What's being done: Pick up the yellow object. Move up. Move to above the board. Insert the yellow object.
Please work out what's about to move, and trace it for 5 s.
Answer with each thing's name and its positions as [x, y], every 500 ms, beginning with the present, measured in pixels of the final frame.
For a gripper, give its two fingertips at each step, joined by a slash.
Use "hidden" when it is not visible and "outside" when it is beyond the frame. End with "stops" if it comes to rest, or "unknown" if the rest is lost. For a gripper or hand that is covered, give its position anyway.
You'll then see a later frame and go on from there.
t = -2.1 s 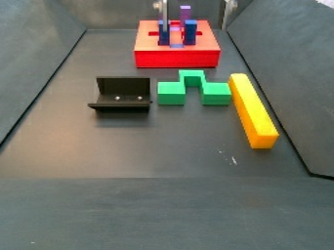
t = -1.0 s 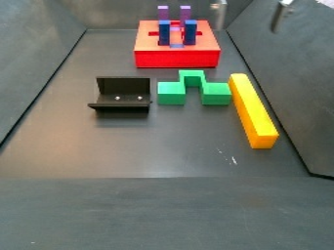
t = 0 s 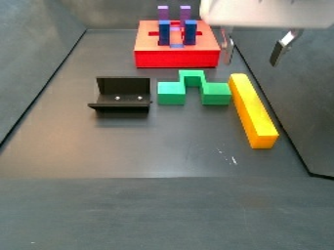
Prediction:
yellow long bar: [252, 110] [252, 110] [252, 110] [252, 110] [252, 110] [252, 110] [252, 110] [252, 110] [249, 107] [252, 102] [262, 77]
gripper: [225, 63]/[269, 64] [227, 75]/[269, 76] [227, 85]/[267, 86] [227, 100]/[266, 101] [229, 107]/[267, 109] [228, 111]/[265, 112] [235, 111]/[258, 112] [236, 111]/[252, 111] [234, 108]/[250, 109] [235, 107]/[252, 108] [241, 89]/[258, 90]

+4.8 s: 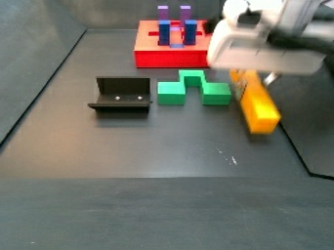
yellow long bar: [254, 94] [273, 50] hidden hidden hidden hidden hidden hidden hidden [169, 0] [176, 9]
gripper: [237, 98]/[254, 99] [251, 56]/[271, 57] outside outside outside outside outside outside outside outside [168, 12]/[181, 11]

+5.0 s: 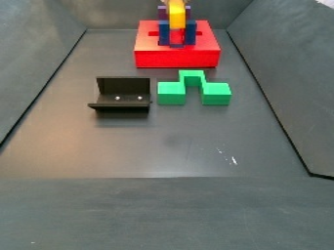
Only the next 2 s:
yellow long bar: [176, 9] [178, 11] [176, 15] [175, 20] [175, 26]
gripper: [168, 12]/[181, 11] [170, 13]/[183, 12] [167, 16]/[179, 15] [167, 23]/[179, 22] [167, 31]/[179, 30]

